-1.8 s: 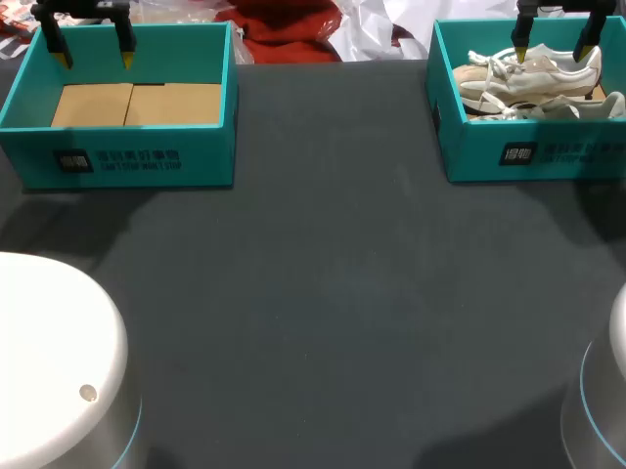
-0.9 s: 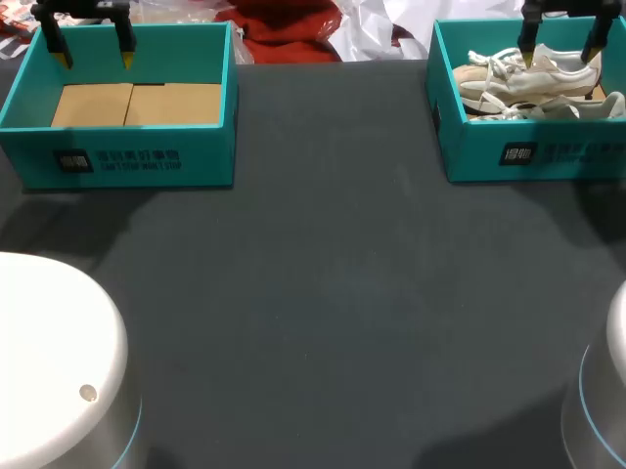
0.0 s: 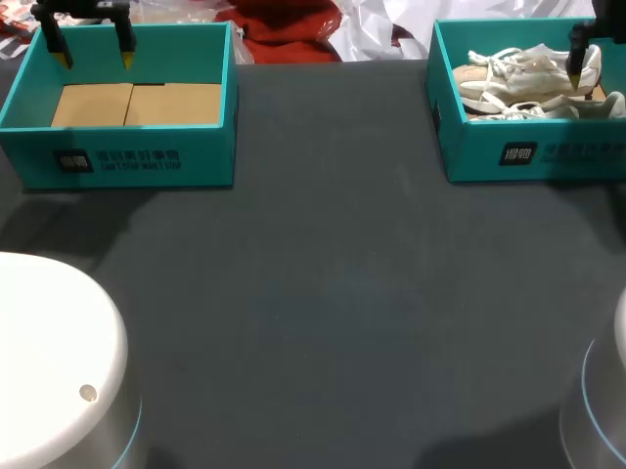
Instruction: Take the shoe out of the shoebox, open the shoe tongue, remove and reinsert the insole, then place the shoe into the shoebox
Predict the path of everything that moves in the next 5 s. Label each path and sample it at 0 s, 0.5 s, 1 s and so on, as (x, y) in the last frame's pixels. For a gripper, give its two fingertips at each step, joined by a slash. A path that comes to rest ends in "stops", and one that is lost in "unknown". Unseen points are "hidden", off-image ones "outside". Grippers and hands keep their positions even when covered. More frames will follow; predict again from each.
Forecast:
white sneaker: (543, 125) (543, 125) (543, 125) (543, 125) (543, 125) (542, 125) (542, 124) (543, 120) (547, 112) (553, 103) (560, 93)
robot's right gripper: (575, 90)/outside (589, 104)/outside (592, 111)/outside (591, 119)/outside (589, 126)/outside (593, 132)/(624, 133) (602, 130)/(620, 131) (606, 120)/(624, 121) (614, 109)/outside (624, 94)/outside outside

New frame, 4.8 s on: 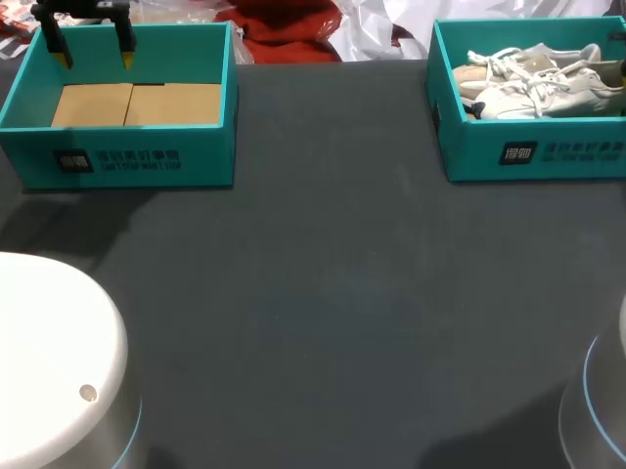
white sneaker: (557, 97) (565, 88) (572, 76) (577, 59) (577, 40) (553, 42) (515, 80) (480, 127) (446, 172) (408, 213) (364, 240)
robot's right gripper: outside outside outside outside outside outside (603, 71)/(612, 73) (561, 138)/(570, 140) (540, 165)/(549, 166) (502, 200)/(510, 202) (457, 239)/(464, 241)

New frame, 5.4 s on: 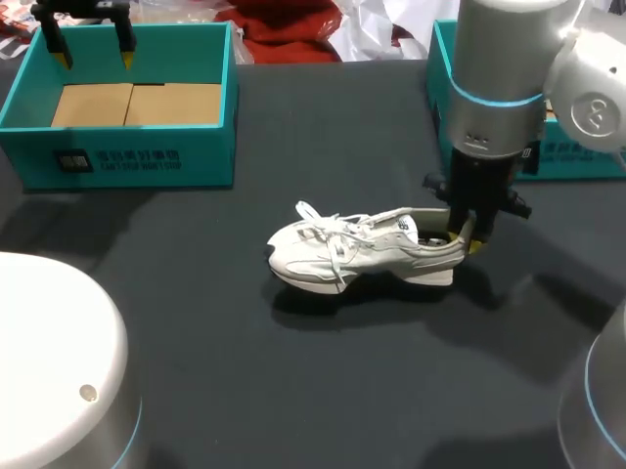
white sneaker: (366, 248) (344, 282) (323, 312) (312, 326) (313, 325) (317, 331) (320, 326) (323, 324) stops
robot's right gripper: (460, 246)/(467, 249) (433, 280)/(440, 282) (415, 294)/(422, 296) (403, 302)/(411, 303) (406, 303)/(413, 304) (408, 304)/(415, 305) (411, 301)/(418, 302) (413, 300)/(421, 300) (393, 299)/(424, 302) (384, 272)/(441, 286) (406, 253)/(467, 268)

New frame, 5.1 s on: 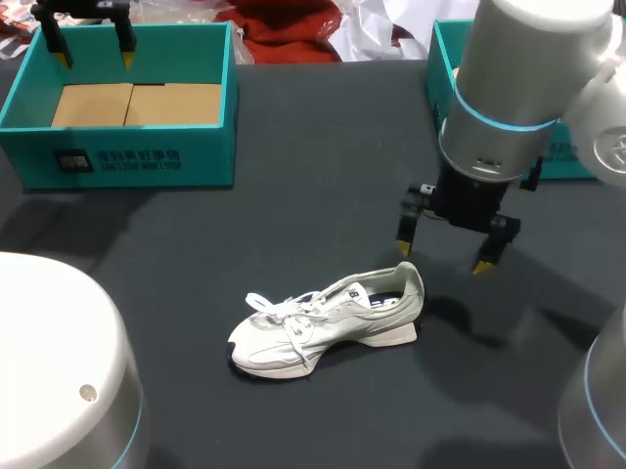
robot's right gripper: (408, 253)/(468, 268) (442, 259)/(499, 256) (463, 270)/(502, 251) (502, 288)/(510, 257) (516, 294)/(517, 256) (526, 312)/(523, 268) (515, 313)/(509, 266) (509, 308)/(502, 262) (510, 315)/(503, 270) (496, 315)/(487, 271) (472, 312)/(463, 269)

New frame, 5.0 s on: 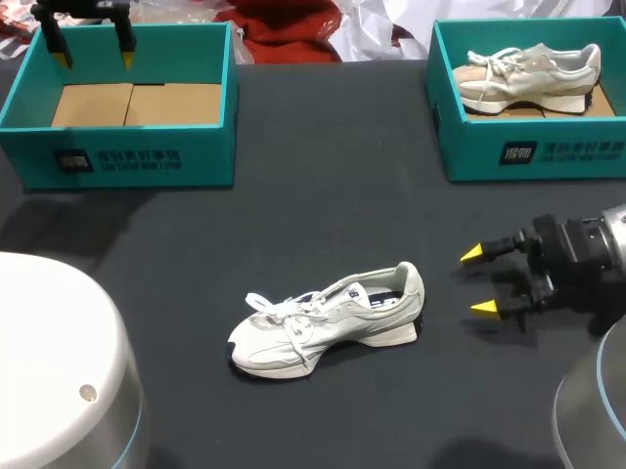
white sneaker: (325, 322) (325, 322) (325, 322) (325, 322) (325, 322) (325, 322) (325, 322) (325, 322) (328, 318) (336, 312) (341, 310)
robot's right gripper: (472, 312)/(463, 269) (446, 316)/(436, 274) (426, 320)/(414, 277) (415, 327)/(401, 283) (405, 333)/(390, 289) (396, 335)/(380, 291) (391, 337)/(375, 294) (386, 337)/(370, 293) (384, 333)/(371, 293) (394, 331)/(388, 289) (395, 332)/(390, 291)

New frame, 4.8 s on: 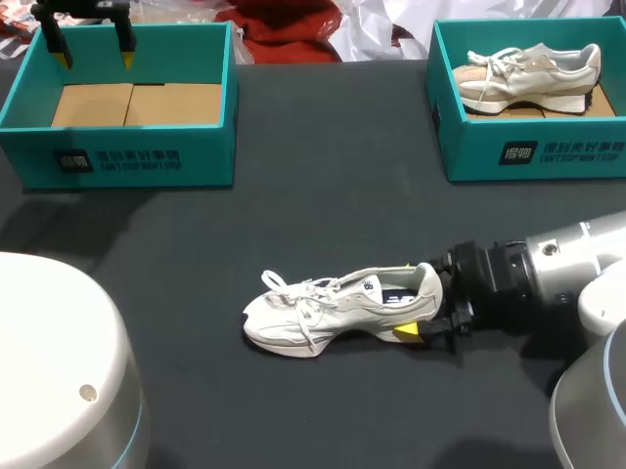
robot's left gripper: (74, 66)/(126, 66) (74, 66)/(126, 66) (74, 66)/(126, 66) (81, 77)/(135, 75) (126, 92)/(184, 91) (141, 105)/(200, 102) (202, 177)/(264, 175) (209, 187)/(272, 186) (253, 229)/(314, 231) (271, 241)/(332, 242) (303, 255)/(362, 255)

